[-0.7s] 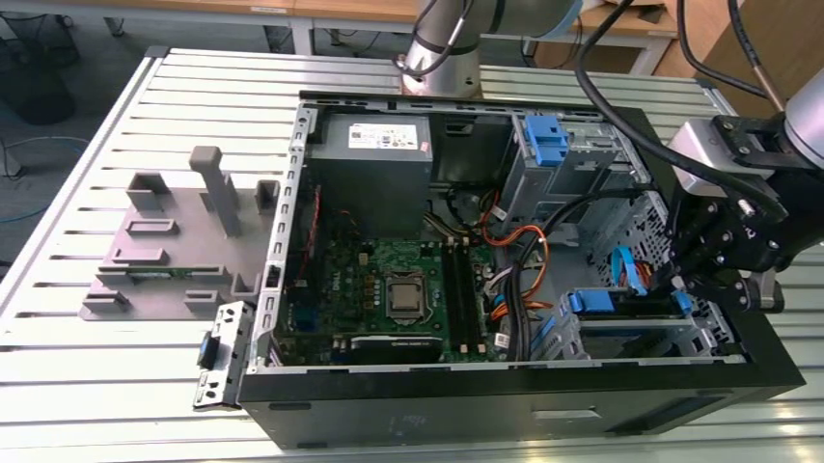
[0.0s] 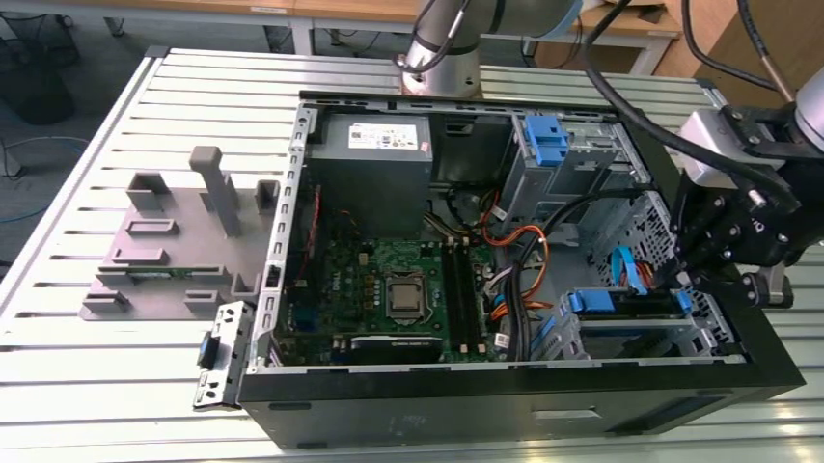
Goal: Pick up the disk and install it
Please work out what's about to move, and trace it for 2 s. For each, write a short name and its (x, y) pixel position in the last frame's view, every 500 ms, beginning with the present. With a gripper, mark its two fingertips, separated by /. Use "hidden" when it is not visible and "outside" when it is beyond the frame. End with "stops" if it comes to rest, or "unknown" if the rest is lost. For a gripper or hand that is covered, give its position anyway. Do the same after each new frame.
black robot gripper: (654, 279)/(681, 287) (663, 270)/(693, 278) (666, 269)/(697, 275) (661, 269)/(692, 275) (654, 269)/(685, 275)

